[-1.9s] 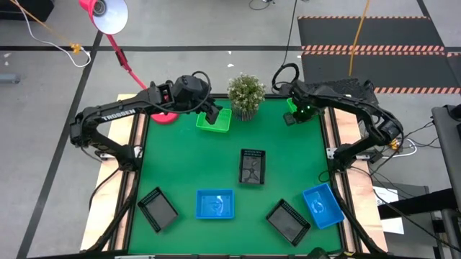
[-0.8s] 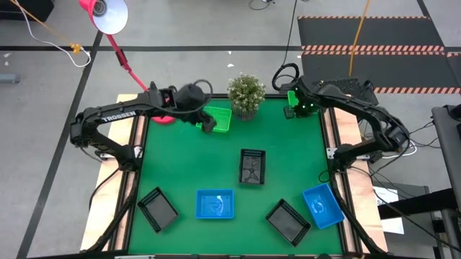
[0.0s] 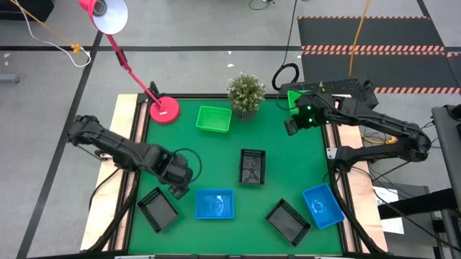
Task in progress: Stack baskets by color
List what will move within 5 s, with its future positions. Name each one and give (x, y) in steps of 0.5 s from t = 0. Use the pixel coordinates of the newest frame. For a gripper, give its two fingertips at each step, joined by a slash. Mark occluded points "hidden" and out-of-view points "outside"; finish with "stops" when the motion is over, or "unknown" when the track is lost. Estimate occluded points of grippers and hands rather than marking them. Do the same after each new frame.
black plastic basket: (158, 209) (158, 209) (158, 209) (159, 206) (160, 199) (161, 193) (190, 176) (219, 159) (240, 147) (242, 146) (249, 143)
robot's left gripper: (170, 179)/(177, 188) (145, 188)/(153, 197) (148, 189)/(155, 198) (151, 192)/(154, 196) (154, 194)/(154, 195) (157, 173)/(157, 173) (182, 153)/(182, 153) (218, 134)/(218, 134) (234, 129)/(234, 129) (234, 130)/(234, 131) (233, 127)/(239, 133)
robot's right gripper: (287, 121)/(287, 121) (283, 134)/(283, 134) (279, 134)/(279, 134) (278, 132)/(278, 132) (279, 130)/(279, 130) (277, 129)/(277, 129) (264, 125)/(265, 124) (248, 142)/(249, 138) (250, 141)/(253, 135) (252, 138)/(253, 137) (258, 135)/(258, 135)

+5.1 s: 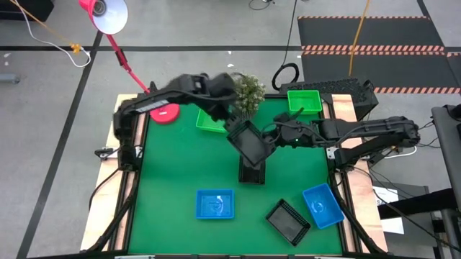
black plastic basket: (251, 142) (252, 146) (253, 150) (254, 154) (253, 158) (252, 162) (253, 165) stops
robot's left gripper: (230, 120)/(237, 127) (199, 86)/(212, 93) (197, 109)/(207, 116) (194, 115)/(204, 123) (195, 121)/(205, 129) (197, 122)/(207, 130) (198, 122)/(208, 130) (200, 122)/(210, 129) (200, 122)/(210, 130) stops
robot's right gripper: (260, 135)/(261, 135) (264, 142)/(264, 142) (266, 149)/(266, 149) (266, 153)/(266, 153) (263, 160)/(264, 160) (262, 163)/(263, 163) (262, 164)/(265, 165) (265, 166)/(271, 167) (271, 163)/(276, 165) (283, 161)/(289, 161) (299, 167)/(304, 165)

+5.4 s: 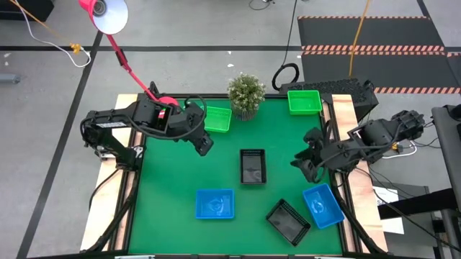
green plastic basket: (214, 119) (214, 119) (214, 119) (214, 119) (214, 119) (214, 119) (214, 119) (214, 119) (215, 119) (217, 116) (221, 132)
robot's left gripper: (202, 126)/(211, 135) (205, 128)/(213, 137) (209, 125)/(213, 137) (201, 115)/(201, 124) (205, 118)/(204, 126) (202, 122)/(201, 131) (205, 125)/(204, 132) (204, 129)/(204, 130) (202, 126)/(202, 127) (202, 126)/(202, 126) (208, 134)/(208, 134)
robot's right gripper: (291, 163)/(295, 157) (288, 153)/(290, 144) (285, 150)/(287, 140) (281, 145)/(284, 136) (280, 141)/(283, 132) (280, 139)/(283, 130) (280, 138)/(283, 129) (280, 138)/(283, 129) (279, 136)/(282, 127) (272, 134)/(276, 125) (268, 133)/(272, 124)

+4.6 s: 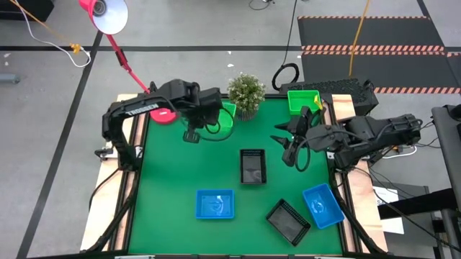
green plastic basket: (218, 114) (222, 136) (226, 141) (231, 134) (234, 131) (235, 130) (236, 129) (240, 128) (258, 117) (280, 104) (292, 97)
robot's left gripper: (203, 124)/(203, 125) (208, 140)/(208, 140) (209, 149)/(208, 149) (214, 140)/(214, 140) (217, 138)/(217, 139) (218, 136)/(218, 137) (222, 130)/(219, 137) (221, 125)/(215, 142) (207, 117)/(206, 132) (206, 114)/(207, 125) (224, 88)/(228, 99)
robot's right gripper: (271, 134)/(275, 125) (267, 131)/(271, 123) (258, 134)/(261, 127) (245, 127)/(249, 120) (241, 125)/(245, 118) (241, 122)/(241, 121) (242, 120)/(242, 119) (243, 120)/(243, 120) (258, 114)/(258, 114) (291, 96)/(291, 96) (299, 84)/(299, 84)

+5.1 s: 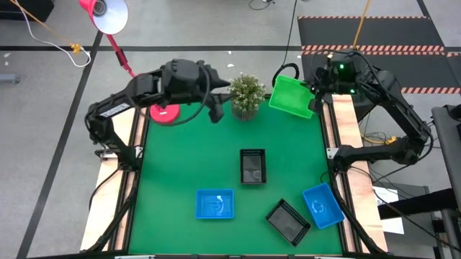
green plastic basket: (294, 96) (289, 81) (284, 73) (278, 65) (272, 57) (272, 57) (274, 57) (282, 58) (295, 58) (300, 63) (302, 74)
robot's left gripper: (231, 84)/(235, 94) (256, 78)/(264, 87) (261, 78)/(263, 80) (256, 70)/(257, 70) (250, 61)/(250, 61) (250, 60)/(250, 61) (251, 63)/(252, 63) (259, 69)/(264, 73) (240, 66)/(252, 75) (242, 94)/(248, 101) (235, 110)/(240, 117)
robot's right gripper: (300, 82)/(300, 82) (295, 66)/(295, 66) (289, 63)/(289, 63) (289, 55)/(296, 48) (293, 58)/(304, 53) (287, 61)/(294, 58) (287, 60)/(289, 59) (299, 53)/(299, 53) (311, 54)/(312, 54) (317, 61)/(317, 61) (316, 75)/(316, 75)

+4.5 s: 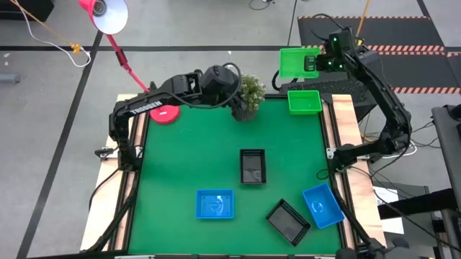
green plastic basket: (300, 63) (302, 74) (304, 85) (305, 94) (305, 99) stops
robot's left gripper: (242, 94)/(248, 101) (235, 110)/(240, 117) (232, 113)/(237, 120) (232, 108)/(237, 116) (231, 106)/(236, 113) (231, 105)/(236, 112) (231, 105)/(236, 112) (234, 104)/(239, 110) (234, 104)/(239, 111) (233, 102)/(238, 109) (232, 99)/(237, 106)
robot's right gripper: (317, 61)/(317, 61) (316, 75)/(316, 75) (321, 83)/(321, 83) (319, 86)/(319, 86) stops

